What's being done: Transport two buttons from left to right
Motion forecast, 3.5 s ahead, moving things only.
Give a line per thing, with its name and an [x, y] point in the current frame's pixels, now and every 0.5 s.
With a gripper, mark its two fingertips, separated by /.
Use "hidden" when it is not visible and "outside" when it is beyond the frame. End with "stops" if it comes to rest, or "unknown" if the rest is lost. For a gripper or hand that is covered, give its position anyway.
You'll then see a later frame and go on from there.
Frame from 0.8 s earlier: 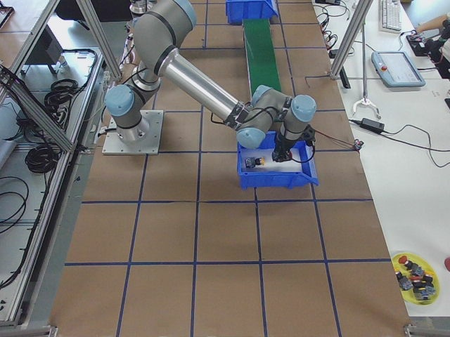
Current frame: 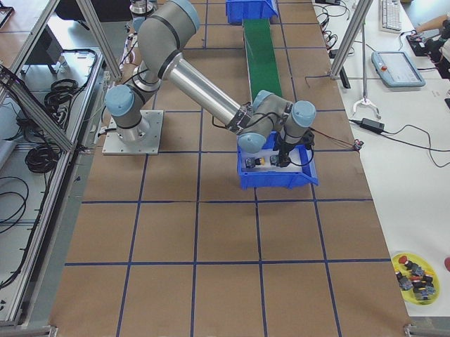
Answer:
robot's right gripper: [275, 152]/[278, 165] [278, 145]/[282, 162] [283, 115]/[286, 132] [264, 65]/[262, 80] [248, 48]/[245, 61] stops

